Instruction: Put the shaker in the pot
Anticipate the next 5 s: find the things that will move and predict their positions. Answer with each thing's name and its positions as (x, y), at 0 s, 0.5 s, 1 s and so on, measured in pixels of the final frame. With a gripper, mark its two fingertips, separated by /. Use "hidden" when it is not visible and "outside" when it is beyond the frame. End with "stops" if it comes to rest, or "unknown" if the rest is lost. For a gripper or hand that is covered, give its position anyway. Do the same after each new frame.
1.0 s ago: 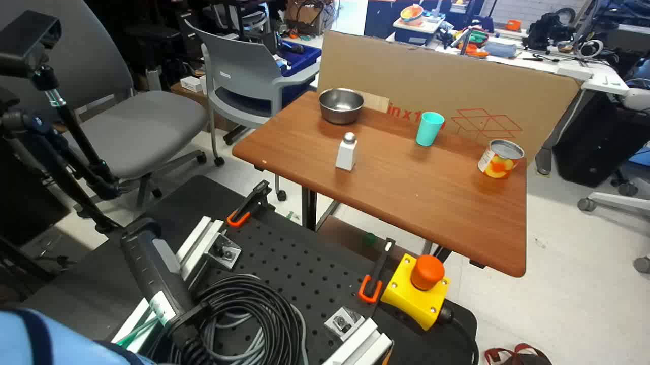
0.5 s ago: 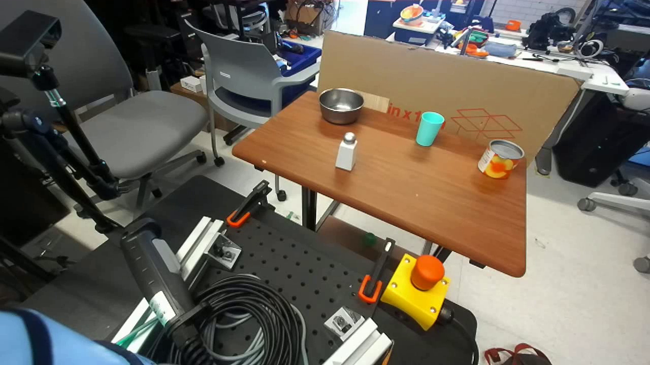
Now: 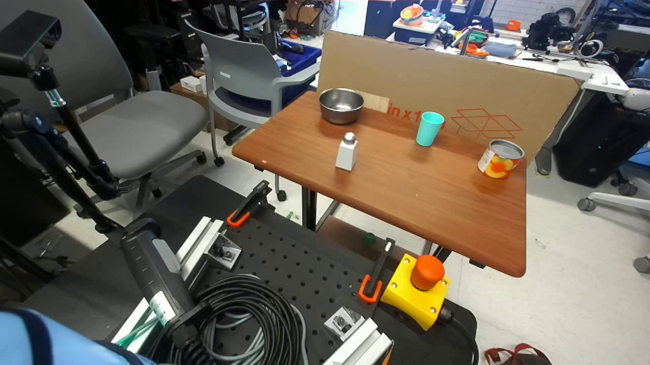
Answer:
white shaker with silver cap: (347, 152) (347, 152) (347, 152) (347, 152) (347, 152) (348, 148) (351, 128) (354, 107) (356, 75) (349, 82) (339, 96)
gripper: outside (343, 2)/outside (382, 71)/(330, 60) (374, 112)/(330, 101) (366, 137)/(326, 128) (361, 148)/(329, 142) (352, 146)/(338, 143) (359, 104)/(346, 102) (363, 68)/(349, 67) (355, 79)/(342, 78) (345, 93)/(333, 93)

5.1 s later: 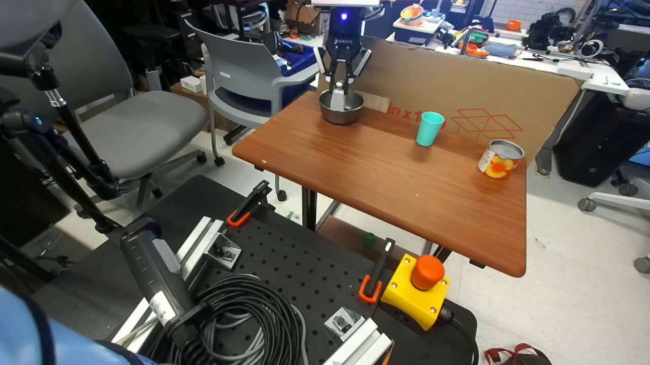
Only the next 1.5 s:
gripper: (345, 95)/(333, 94) (349, 101)/(330, 99) (359, 82)/(324, 80) (384, 56)/(349, 52)

